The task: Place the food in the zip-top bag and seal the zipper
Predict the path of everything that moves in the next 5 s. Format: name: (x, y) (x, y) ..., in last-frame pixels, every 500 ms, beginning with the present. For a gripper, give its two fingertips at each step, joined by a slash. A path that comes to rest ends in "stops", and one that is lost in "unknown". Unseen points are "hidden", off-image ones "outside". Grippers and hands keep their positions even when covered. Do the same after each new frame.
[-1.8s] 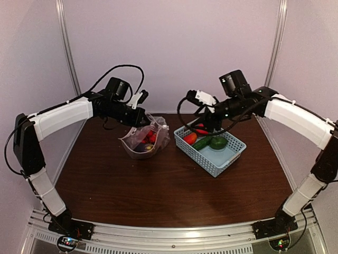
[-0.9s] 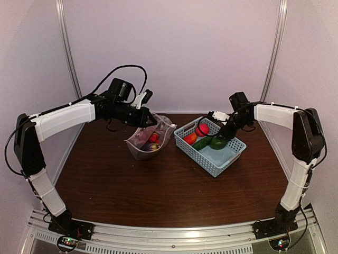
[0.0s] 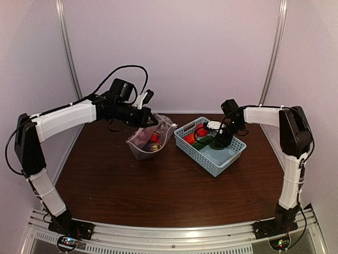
clear zip-top bag: (151, 138) (152, 138) (154, 138) (154, 139) (153, 139) (154, 139) (156, 138) (158, 139) (158, 139) (156, 139) (152, 138)
green bell pepper: (218, 142) (222, 129) (210, 108) (172, 123) (164, 131) (163, 130) (164, 130) (165, 134) (164, 136) (159, 137) (152, 139)
purple eggplant: (149, 148) (151, 148) (156, 147) (157, 147) (157, 149) (158, 151) (160, 151) (161, 153) (161, 154) (160, 154) (155, 154)
red berry cluster: (153, 139) (152, 139) (150, 141) (148, 143) (147, 146) (146, 148) (147, 148) (147, 148) (147, 149) (151, 153) (160, 161)
robot's left gripper: (158, 124)/(158, 124) (160, 124)/(160, 124) (164, 122)/(165, 122) (165, 118)/(166, 118) (164, 118)/(164, 118) (162, 115)/(162, 115) (162, 114)/(162, 114) (163, 117)/(163, 117) (164, 120)/(164, 120) (157, 112)/(158, 112) (146, 106)/(147, 106)
robot's right gripper: (216, 146)/(220, 138) (220, 131)/(224, 124) (210, 110)/(212, 103) (173, 126)/(174, 117) (163, 138)/(166, 129) (162, 133)/(167, 124) (159, 130)/(167, 116) (176, 126)/(176, 111) (176, 151)/(172, 139) (164, 130)/(164, 130) (156, 120)/(156, 120)

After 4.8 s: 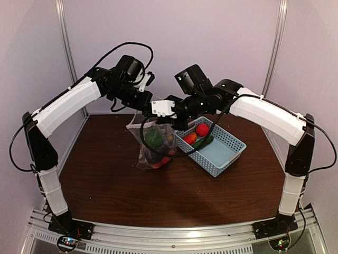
clear zip-top bag: (153, 138) (151, 140) (145, 133) (145, 138) (144, 139) (144, 140) (146, 140) (147, 140) (148, 140) stops
green bell pepper: (153, 138) (149, 140) (140, 143) (138, 151) (138, 152) (138, 153) (140, 153) (142, 154) (143, 154) (147, 155) (149, 156)
green cucumber: (202, 143) (202, 143) (202, 143) (202, 143) (202, 143) (203, 144) (205, 134) (207, 123) (202, 115) (178, 124) (151, 135)
purple eggplant: (156, 153) (153, 155) (146, 149) (146, 153) (146, 153) (147, 153) (148, 153) (148, 153) (149, 152) hidden hidden
red berry cluster: (161, 160) (159, 161) (155, 147) (148, 139) (148, 138) (148, 139) (149, 139) (150, 139) (151, 139) (152, 141) (153, 143)
robot's left gripper: (149, 106)/(149, 106) (145, 113)/(146, 113) (143, 105)/(143, 105) (146, 123)/(147, 123) (147, 124)/(147, 124) (147, 125)/(147, 125) (147, 125)/(147, 125) (151, 126)/(151, 126) (154, 125)/(154, 125) (157, 124)/(157, 124) (159, 124)/(159, 124)
robot's right gripper: (158, 123)/(158, 122) (156, 123)/(156, 122) (179, 104)/(180, 92) (204, 139)/(204, 130) (204, 146)/(203, 136) (205, 149)/(204, 141) (210, 146)/(209, 140) (216, 130)/(217, 124) (215, 117)/(216, 110) (180, 142)/(178, 133) (162, 144)/(160, 135)

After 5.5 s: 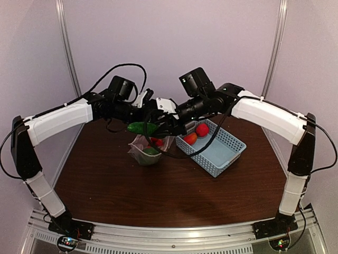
clear zip-top bag: (149, 142) (153, 142) (153, 141) (153, 141) (155, 137) (141, 135) (144, 139) (147, 144) stops
green bell pepper: (149, 156) (152, 157) (153, 158) (154, 158) (150, 138) (136, 140) (138, 151) (140, 160) stops
green cucumber: (144, 128) (154, 139) (159, 142) hidden (157, 130) (142, 135) (146, 142) (150, 148) stops
round red fruit: (202, 130) (202, 130) (202, 130) (202, 130) (202, 130) (202, 130) (202, 130) (202, 130) (202, 130) (205, 132) (208, 135)
purple eggplant: hidden hidden hidden hidden (156, 152) (139, 152) hidden hidden hidden hidden hidden
red berry cluster: (155, 142) hidden (152, 145) hidden (167, 158) (149, 152) (145, 147) (141, 144) stops
robot's left gripper: (160, 124)/(160, 124) (160, 120)/(160, 120) (160, 120)/(160, 120) (160, 120)/(161, 120) (150, 102)/(150, 102) (140, 109)/(140, 109) (149, 129)/(149, 129) stops
robot's right gripper: (153, 134)/(151, 124) (158, 143)/(157, 130) (162, 146)/(158, 130) (168, 154)/(165, 146) (153, 117)/(153, 117) (152, 128)/(152, 126) (185, 117)/(187, 107) (198, 123)/(202, 120) (197, 123)/(202, 120) (198, 129)/(206, 124) (200, 133)/(209, 128)

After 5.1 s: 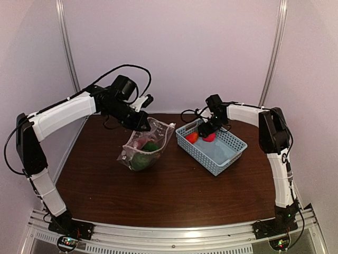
clear zip-top bag: (146, 144) (147, 146) (147, 146) (146, 146) (146, 146) (146, 146) (146, 146) (146, 146) (146, 141) (155, 143) (154, 142)
green bell pepper: (140, 161) (142, 162) (142, 162) (142, 162) (142, 162) (142, 162) (142, 162) (142, 161) (144, 156) (151, 154) (151, 156)
green cucumber: (151, 148) (152, 150) (153, 150) (153, 151) (153, 151) hidden hidden hidden (162, 143) (166, 142) (165, 145)
round red fruit: (209, 135) (215, 129) (212, 116) (167, 131) (156, 140) (153, 152) (155, 152) (155, 151) (153, 140) (153, 141) (152, 146)
purple eggplant: hidden hidden hidden hidden hidden hidden hidden hidden (151, 160) (158, 164) (159, 165)
red berry cluster: (140, 144) hidden hidden hidden hidden hidden hidden hidden hidden (169, 166) (170, 167)
robot's left gripper: (150, 130)/(150, 130) (151, 131)/(151, 131) (153, 131)/(153, 131) (155, 131)/(155, 131) (156, 129)/(156, 129) (155, 129)/(156, 129) (155, 130)/(155, 130) (155, 130)/(155, 130) (150, 122)/(150, 122) (150, 117)/(150, 117) (150, 118)/(150, 118)
robot's right gripper: (200, 135)/(210, 129) (207, 127)/(215, 122) (201, 113)/(207, 108) (157, 131)/(158, 120) (148, 141)/(149, 129) (149, 136)/(150, 121) (167, 157)/(163, 144) (166, 161)/(164, 153) (160, 142)/(160, 142) (157, 126)/(157, 126) (161, 133)/(161, 124)

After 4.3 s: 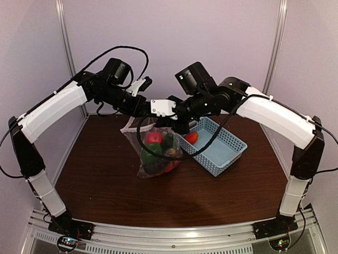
green bell pepper: (151, 153) (151, 156) (151, 158) (151, 160) (150, 161) (150, 162) (150, 163) (149, 166) stops
green cucumber: (166, 141) (166, 144) (165, 147) (165, 149) (164, 150) (164, 151) (164, 152) stops
round red fruit: (153, 140) (152, 144) (151, 148) (150, 151) (149, 153) stops
red-orange mango: (191, 138) (191, 138) (191, 138) (191, 138) (191, 138) (191, 138) (193, 141) (201, 145) (203, 146) stops
robot's left gripper: (150, 115)/(150, 115) (149, 117)/(149, 117) (150, 121)/(150, 121) (149, 123)/(149, 123) (149, 124)/(149, 124) (148, 125)/(148, 125) (148, 126)/(148, 126) (147, 130)/(147, 130) stops
robot's right gripper: (156, 126)/(156, 126) (158, 131)/(158, 130) (188, 103)/(192, 93) (197, 111)/(205, 107) (193, 126)/(204, 125) (190, 129)/(202, 130) (189, 135)/(201, 134) (197, 139)/(209, 135) (204, 133)/(210, 127) (209, 144)/(208, 136) (204, 154)/(201, 145)

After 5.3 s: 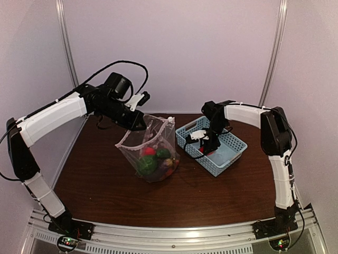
clear zip-top bag: (152, 147) (152, 147) (152, 146) (153, 146) (153, 145) (153, 145) (153, 145) (153, 145) (153, 145) (157, 146) (159, 149)
green bell pepper: (147, 165) (147, 165) (147, 164) (148, 163) (148, 163) (148, 163) (148, 163) (148, 163) (148, 163) (151, 161) (154, 165)
green cucumber: (163, 153) (163, 153) (163, 153) (164, 153) (166, 154) (168, 155) (168, 155) (168, 155) (170, 155) (177, 152) (180, 155)
round red fruit: (148, 154) (148, 154) (149, 153) (149, 152) (149, 153) (149, 153) (149, 153) (149, 153) (150, 153) (155, 153) (158, 156)
red-orange mango: (207, 150) (212, 128) (179, 93) (158, 103) (156, 124) (157, 151) (157, 151) (157, 151) (158, 151) (163, 151) (166, 153)
purple eggplant: (159, 170) (159, 170) (159, 169) (159, 169) (159, 169) (159, 170) (159, 170) (159, 170) (160, 169) (165, 167) (167, 170)
red berry cluster: (171, 169) (171, 169) (171, 168) (172, 168) (172, 168) (172, 168) (172, 168) (172, 168) (172, 168) (176, 169) (179, 172)
robot's left gripper: (145, 128)/(145, 128) (146, 128)/(146, 128) (149, 126)/(149, 126) (150, 125)/(150, 125) (151, 125)/(151, 125) (151, 125)/(151, 125) (151, 125)/(151, 125) (151, 125)/(151, 125) (151, 125)/(151, 125) (113, 118)/(124, 132) (121, 141)/(131, 154)
robot's right gripper: (205, 154)/(203, 147) (209, 130)/(209, 123) (177, 91)/(177, 85) (157, 99)/(155, 96) (156, 114)/(155, 109) (173, 108)/(172, 101) (179, 130)/(179, 123) (175, 132)/(174, 127) (173, 128)/(174, 128) (179, 124)/(179, 124) (180, 127)/(180, 127)

